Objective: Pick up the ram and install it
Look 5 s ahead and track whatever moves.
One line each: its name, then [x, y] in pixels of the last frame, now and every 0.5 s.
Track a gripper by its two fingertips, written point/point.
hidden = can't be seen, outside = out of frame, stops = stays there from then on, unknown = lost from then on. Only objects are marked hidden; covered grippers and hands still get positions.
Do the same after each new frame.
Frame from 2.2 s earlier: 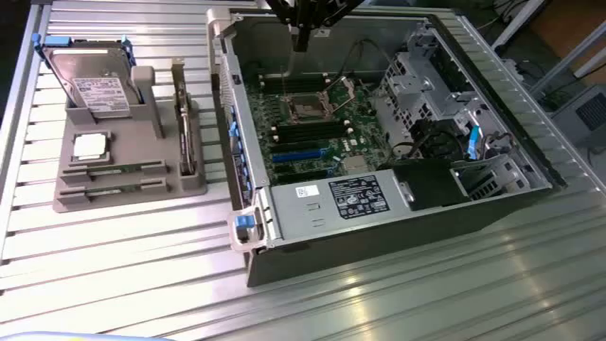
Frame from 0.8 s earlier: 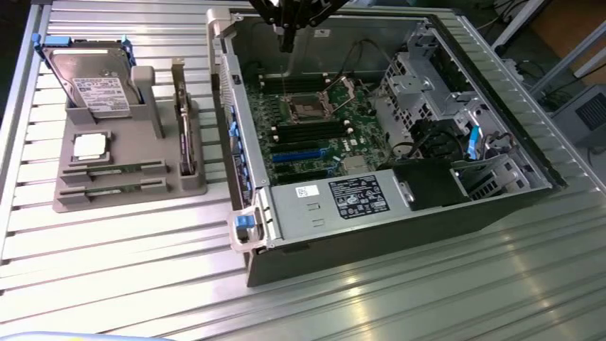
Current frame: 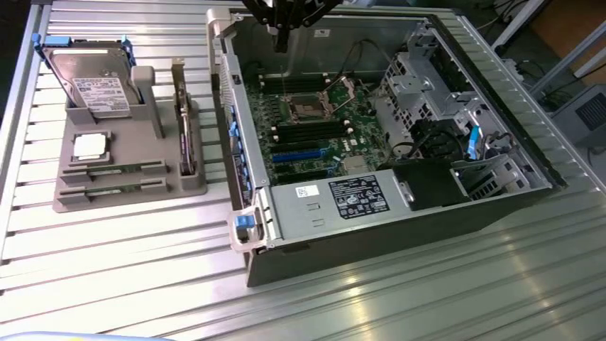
gripper: [262, 106]/[262, 106] [258, 106]/[258, 106] [255, 106]/[255, 106] [250, 105]/[250, 105] [246, 105]/[246, 105] [241, 105]/[241, 105] [237, 105]/[237, 105] [233, 105]/[233, 105] [230, 105]/[230, 105] [227, 105]/[227, 105] [223, 105]/[223, 105]

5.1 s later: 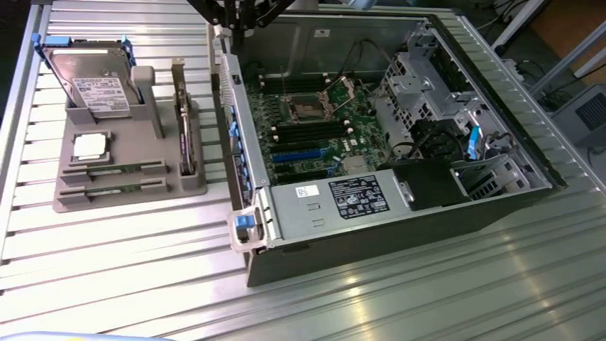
gripper: [223, 105]/[222, 105] [219, 105]/[219, 105] [215, 105]/[215, 105] [210, 105]/[210, 105] [206, 104]/[206, 104] [199, 104]/[199, 104] [193, 104]/[193, 104] [188, 104]/[187, 104] [182, 104]/[182, 104] [175, 103]/[175, 103] [170, 103]/[170, 103]

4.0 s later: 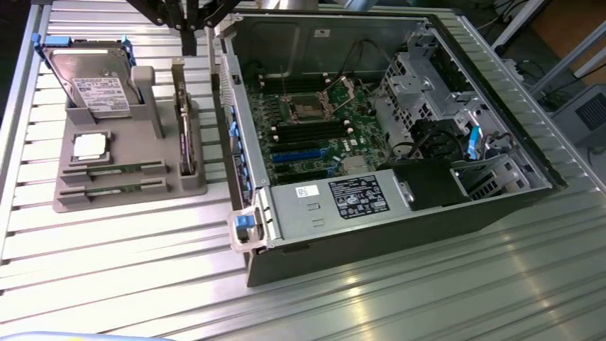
gripper: [182, 104]/[182, 104] [175, 103]/[175, 103] [170, 103]/[170, 103] [165, 103]/[165, 103] [161, 103]/[161, 103] [156, 103]/[155, 103] [151, 103]/[151, 103] [146, 103]/[146, 103] [142, 103]/[142, 103] [138, 102]/[137, 102] [131, 102]/[131, 102]

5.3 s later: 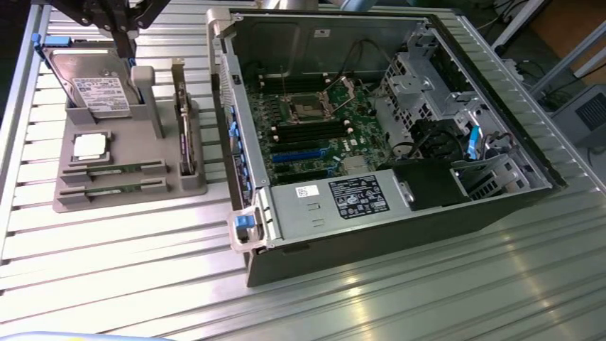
gripper: [131, 102]/[131, 102] [130, 104]/[130, 104] [129, 106]/[129, 106] [128, 107]/[128, 107] [128, 109]/[128, 109] [127, 110]/[127, 110] [126, 112]/[126, 112] [126, 113]/[126, 113] [125, 114]/[125, 114] stops

